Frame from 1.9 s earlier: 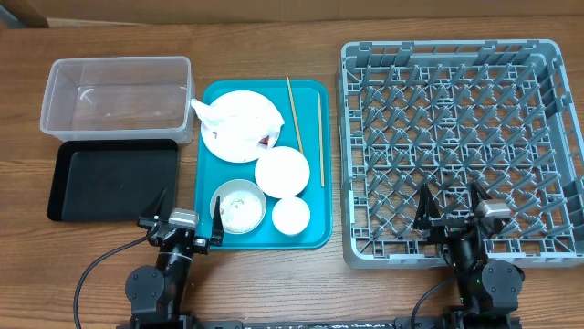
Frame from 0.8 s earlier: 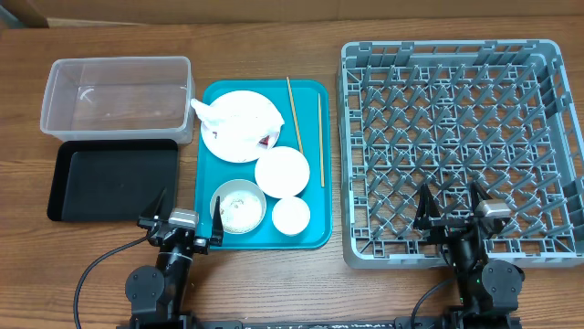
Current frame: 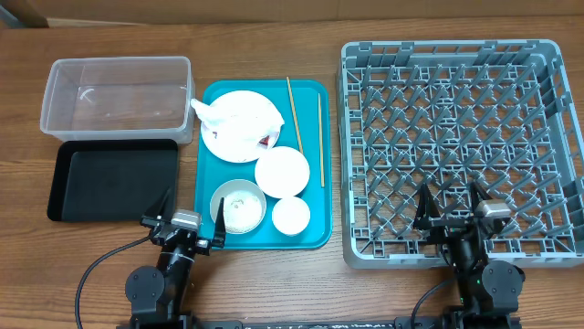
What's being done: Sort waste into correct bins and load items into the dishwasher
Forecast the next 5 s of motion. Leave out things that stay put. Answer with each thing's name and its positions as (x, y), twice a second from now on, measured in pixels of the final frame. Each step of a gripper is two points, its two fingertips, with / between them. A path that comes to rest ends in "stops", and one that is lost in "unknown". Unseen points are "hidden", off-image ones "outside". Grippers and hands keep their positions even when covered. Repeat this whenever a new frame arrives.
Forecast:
crumpled white napkin: (238, 124) (238, 124) (238, 124) (238, 124) (238, 124) (238, 124) (243, 128) (248, 123) (188, 92) (151, 99) (134, 101)
red wrapper: (261, 139) (261, 139) (261, 139) (261, 139) (261, 139) (261, 139) (261, 139) (255, 140) (195, 110) (155, 118) (154, 120)
robot's left gripper: (171, 188)/(221, 199) (172, 184)/(222, 196) (167, 179)/(219, 190) (170, 124)/(221, 139) (165, 76)/(213, 82) (200, 88)/(240, 86) (224, 135)/(259, 117) (249, 133)/(249, 133) (190, 68)/(190, 68) (131, 106)/(161, 75) (140, 63)/(175, 44)
robot's right gripper: (423, 185)/(471, 182) (426, 183)/(475, 177) (433, 178)/(489, 168) (439, 144)/(498, 132) (429, 119)/(483, 107) (393, 132)/(432, 117) (391, 134)/(429, 121) (391, 140)/(429, 128) stops

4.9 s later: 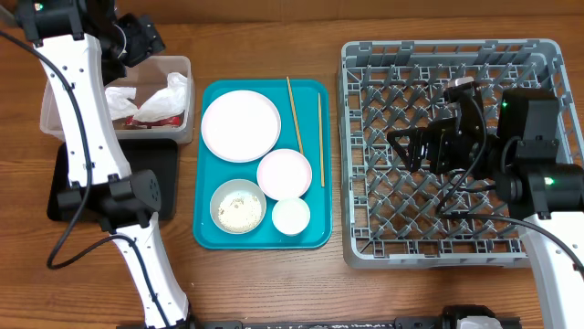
white cup: (291, 216) (291, 216) (291, 216) (296, 211) (302, 188) (304, 139) (304, 122) (312, 117) (319, 112) (323, 109) (329, 111)
robot's left gripper: (127, 72)/(163, 49) (203, 101)/(244, 94) (266, 182)/(293, 190) (282, 200)/(284, 201) (291, 171)/(291, 171) (278, 132)/(278, 132) (283, 120)/(283, 120) (282, 105)/(282, 104) (294, 108)/(294, 108) (305, 114)/(305, 114) (296, 111)/(300, 103)
robot's right gripper: (391, 140)/(428, 128) (390, 142)/(427, 129) (389, 142)/(426, 130) (387, 142)/(423, 132) (385, 131)/(419, 128) (381, 123)/(411, 124) (355, 124)/(380, 114) (342, 119)/(348, 97) (324, 129)/(326, 99) (320, 123)/(321, 99) (328, 116)/(330, 100)

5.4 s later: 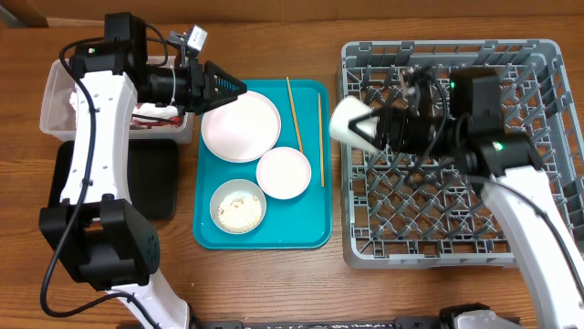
white cup: (356, 125) (372, 199) (379, 226) stops
grey bowl: (238, 207) (238, 207) (238, 207) (238, 207) (238, 207) (239, 207) (241, 209) (239, 205) (215, 179) (158, 160) (140, 155)
white rice: (239, 211) (239, 211) (239, 211) (239, 211) (239, 211) (240, 212) (241, 214) (239, 209) (214, 184) (153, 169) (135, 180)
robot's left gripper: (238, 95)/(246, 88) (221, 111)/(239, 107) (223, 114)/(243, 112) (221, 112)/(242, 111) (234, 145)/(255, 148) (258, 199)/(278, 206) (266, 219)/(270, 221) (262, 225)/(262, 225) (249, 178)/(249, 178) (170, 151)/(170, 151) (138, 144)/(138, 143)
robot's right gripper: (352, 128)/(369, 130) (367, 207)/(398, 214) (373, 223)/(405, 232) (359, 198)/(402, 209) (376, 143)/(420, 155) (380, 145)/(424, 154) (380, 146)/(425, 155) (380, 146)/(425, 155) (380, 145)/(425, 153) (378, 139)/(423, 147) (377, 135)/(422, 143)

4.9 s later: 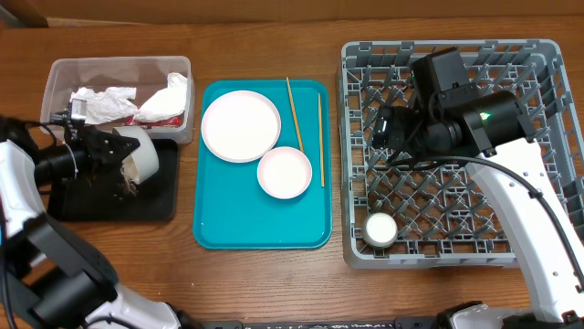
grey bowl: (136, 154) (136, 150) (125, 146) (121, 149) (128, 156) (165, 165) (202, 174) (222, 183) (229, 193) (235, 202) (238, 207)
white rice: (130, 171) (135, 188) stops
robot's left gripper: (139, 142)/(139, 142) (122, 138)/(122, 138) (105, 137)/(104, 137) (103, 137)/(103, 137) (111, 142)/(111, 142) (158, 142)/(158, 142) (235, 165)/(235, 165) (251, 202)/(252, 202) (254, 200)/(266, 201) (230, 137)/(251, 135) (163, 123)/(210, 111)
robot's right gripper: (378, 136)/(423, 144) (377, 133)/(421, 141) (377, 133)/(422, 141) (378, 137)/(423, 145) (378, 139)/(423, 147) (378, 138)/(423, 146) (378, 138)/(423, 146) (377, 138)/(423, 146) (377, 135)/(423, 143) (318, 125)/(357, 128) (298, 170)/(323, 173)

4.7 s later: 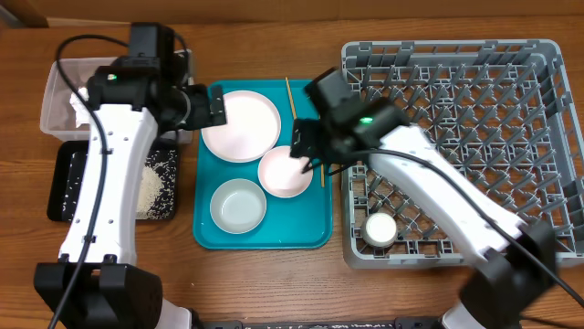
grey bowl: (238, 207) (238, 207) (238, 207) (238, 207) (238, 207) (238, 207) (238, 207) (238, 207) (238, 207) (252, 200) (287, 183)
small pink bowl: (285, 173) (283, 172) (281, 170) (282, 171) (343, 97) (374, 70) (395, 58) (384, 75) (372, 91) (365, 101) (365, 101)
robot's left gripper: (178, 122)/(223, 112) (163, 123)/(210, 111) (149, 116)/(199, 106) (123, 85)/(181, 82) stops
robot's right gripper: (295, 149)/(331, 153) (303, 175)/(318, 177) (308, 177)/(309, 177) (309, 179)/(310, 179) (367, 121)/(367, 121) (434, 56)/(434, 56) (410, 68)/(410, 68) (378, 79)/(391, 76) (329, 100)/(359, 91) (248, 176)/(280, 168) (270, 203)/(270, 203)

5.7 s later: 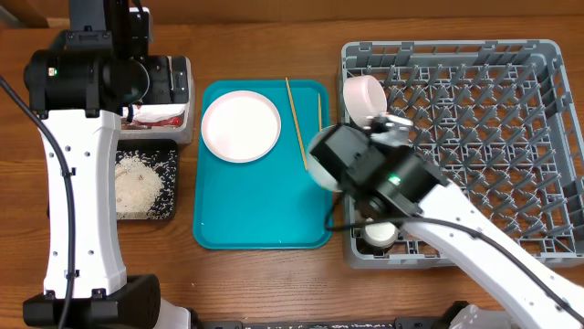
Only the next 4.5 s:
grey bowl: (336, 159) (388, 141) (389, 134) (391, 130) (397, 133) (394, 141) (379, 159) (370, 163) hidden (370, 164)
robot's right gripper: (378, 171)/(378, 171) (455, 145)/(455, 145) (413, 126)/(413, 126) (413, 136)/(413, 136) (428, 130)/(428, 130) (420, 148)/(420, 148) (389, 163)/(409, 162) (351, 160)/(385, 162) (269, 109)/(296, 115) (273, 133)/(287, 139)

